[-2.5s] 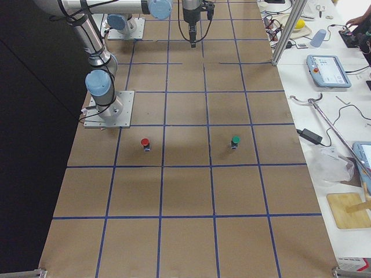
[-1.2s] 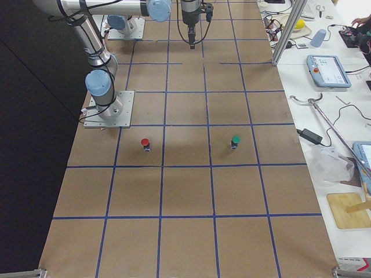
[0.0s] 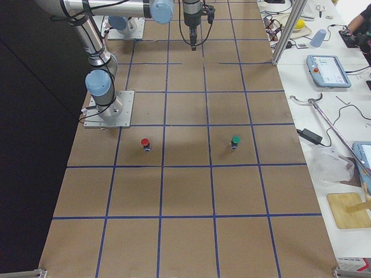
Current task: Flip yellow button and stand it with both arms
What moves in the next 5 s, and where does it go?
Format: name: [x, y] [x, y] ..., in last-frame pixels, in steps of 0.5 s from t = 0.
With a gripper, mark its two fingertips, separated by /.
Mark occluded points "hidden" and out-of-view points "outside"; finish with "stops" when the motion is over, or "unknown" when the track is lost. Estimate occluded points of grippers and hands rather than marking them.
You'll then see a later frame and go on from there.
robot's left gripper: outside outside outside outside outside outside/[189, 3] [197, 3]/[191, 8] [194, 5]/[188, 10] [192, 8]/[188, 10] [193, 6]/[190, 8] [195, 7]/[192, 9]

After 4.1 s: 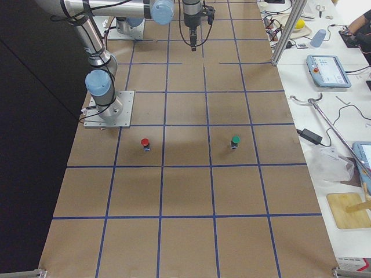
robot's left gripper: [192, 8]/[189, 10] [194, 6]/[191, 8] [196, 9]/[193, 10] [195, 15]/[193, 13] [192, 16]/[191, 11] [190, 9]/[191, 2] [190, 8]/[191, 1] [191, 7]/outside [191, 5]/outside stops
robot's right gripper: [194, 39]/[194, 51] [194, 39]/[194, 51] [194, 39]/[194, 51] [194, 39]/[194, 51] [194, 39]/[194, 51] [194, 39]/[194, 51] [195, 39]/[194, 51] [195, 27]/[188, 43] [199, 11]/[185, 23] [199, 1]/[183, 11] outside/[184, 8]

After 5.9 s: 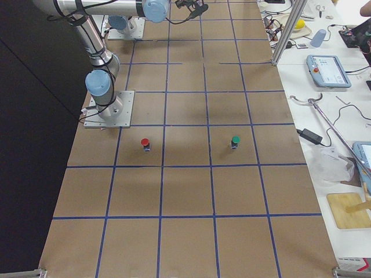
yellow button: hidden hidden hidden hidden [185, 31] [187, 43] [188, 64] [190, 76] hidden hidden hidden
dark blue-grey button contact block: hidden hidden hidden hidden [182, 31] [183, 45] [185, 69] [185, 94] [179, 120] [174, 146] [173, 148]
robot's left gripper: [191, 3]/outside [191, 3]/outside [191, 6]/outside [189, 11]/outside [188, 14]/[188, 9] [192, 5]/[190, 8] outside outside stops
robot's right gripper: outside/[184, 6] outside/[187, 5] [194, 0]/[188, 5] [196, 6]/[190, 11] [193, 19]/[190, 26] [183, 43]/[184, 49] [185, 65]/[190, 69] [188, 88]/[195, 90] [187, 113]/[195, 113] [186, 130]/[194, 129] [185, 133]/[192, 132]

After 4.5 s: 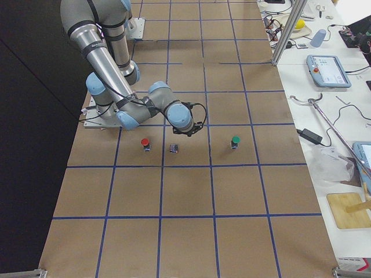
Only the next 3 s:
robot's right gripper: [186, 131]/[194, 129] [185, 133]/[192, 132] [183, 135]/[193, 133] [182, 131]/[199, 130] [193, 112]/[211, 114] [205, 77]/[221, 84] [203, 53]/[212, 65]

